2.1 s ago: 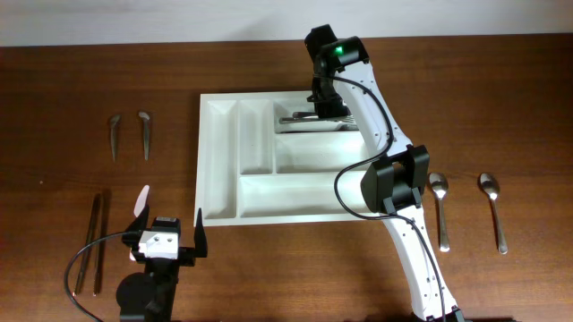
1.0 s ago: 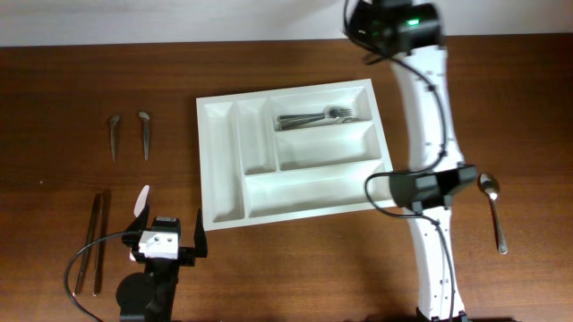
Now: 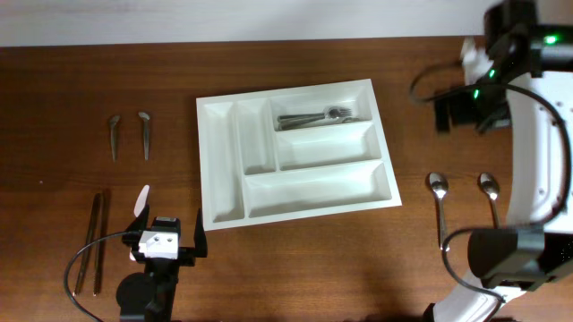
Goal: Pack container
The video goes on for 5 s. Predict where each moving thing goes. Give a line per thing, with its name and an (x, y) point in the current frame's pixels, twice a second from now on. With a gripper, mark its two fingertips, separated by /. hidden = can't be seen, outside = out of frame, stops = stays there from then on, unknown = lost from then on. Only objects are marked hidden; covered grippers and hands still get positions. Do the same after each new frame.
robot's right gripper: (437, 129)/(488, 125) (439, 189)/(484, 187) (425, 208)/(466, 208) (419, 209)/(460, 210) (418, 201)/(458, 202) (417, 215)/(456, 212) (418, 207)/(457, 205) (428, 210)/(467, 210) (430, 200)/(470, 203) (436, 190)/(479, 192) (426, 199)/(466, 193)

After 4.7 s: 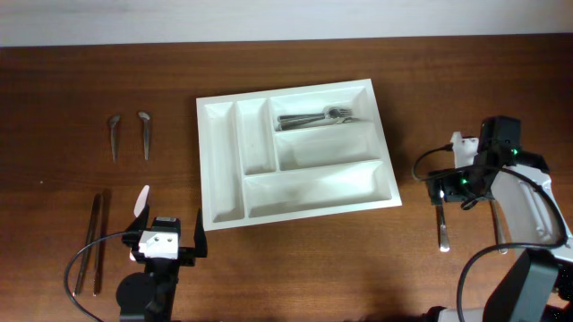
large metal spoon: (441, 209) (441, 209) (441, 209) (441, 209) (441, 209) (441, 209) (441, 209) (442, 209) (445, 182) (454, 117) (397, 89)
robot's right gripper: (430, 193)/(472, 189) (423, 203)/(463, 200) (420, 207)/(460, 208) (420, 209)/(458, 207) (423, 210)/(455, 209) (421, 211)/(457, 209) (433, 208)/(448, 207) (439, 207)/(439, 207) (440, 186)/(441, 186) (462, 109)/(462, 110) (392, 86)/(392, 86)

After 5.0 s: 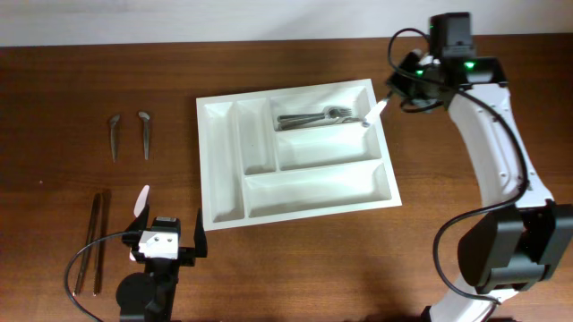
large metal spoon: (397, 89) (369, 112) (338, 133) (338, 141) (332, 147) (327, 149) stops
robot's right gripper: (392, 86)/(392, 86) (372, 112)/(372, 112) (344, 130)/(345, 130) (342, 140)/(342, 140) (332, 141)/(334, 148) (324, 123)/(338, 143) (385, 80)/(429, 92) (444, 90)/(499, 84) (478, 193)/(528, 187) (488, 203)/(533, 200) (475, 208)/(516, 205)

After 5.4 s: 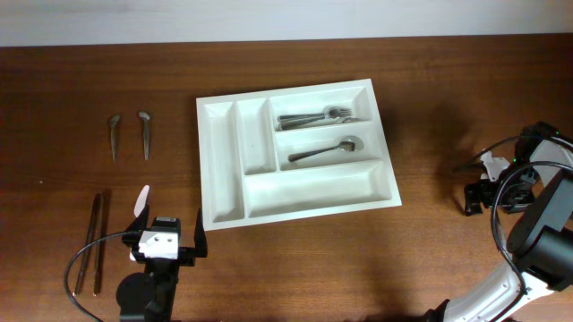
large metal spoon: (493, 210) (493, 210) (493, 210) (493, 210) (493, 210) (494, 207) (483, 171) (445, 126) (388, 136) (332, 146) (309, 149)
robot's right gripper: (467, 214)/(506, 212) (476, 216)/(511, 217) (482, 215)/(503, 215) (485, 214)/(501, 215) (488, 215)/(500, 215) (494, 215)/(494, 215) (496, 179)/(496, 179) (431, 99)/(431, 99) (360, 110)/(360, 110) (355, 127)/(355, 127) (365, 110)/(369, 117)

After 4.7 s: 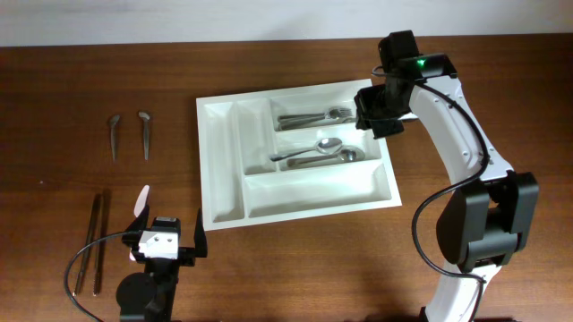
robot's right gripper: (359, 126)/(359, 126) (360, 109)/(373, 117) (320, 136)/(320, 136) (281, 160)/(281, 160) (272, 158)/(272, 158) (261, 165)/(261, 165) (262, 168)/(262, 168) (266, 163)/(266, 163) (270, 165)/(270, 165) (271, 163)/(271, 163) (272, 155)/(272, 155)

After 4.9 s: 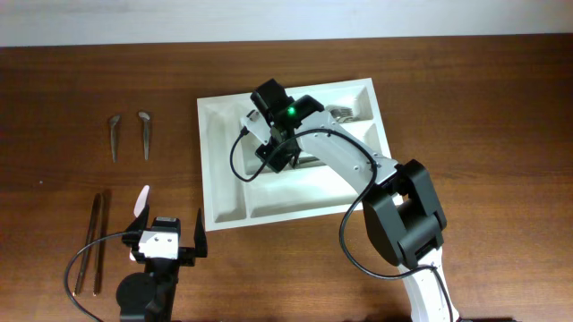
robot's right gripper: (272, 157)/(272, 157) (285, 148)/(285, 148) (287, 147)/(287, 147) (287, 148)/(287, 148) (289, 151)/(289, 151) (290, 151)/(290, 151) (301, 149)/(301, 149) (303, 151)/(303, 151) (314, 147)/(314, 147) (328, 145)/(328, 145) (333, 146)/(333, 146)

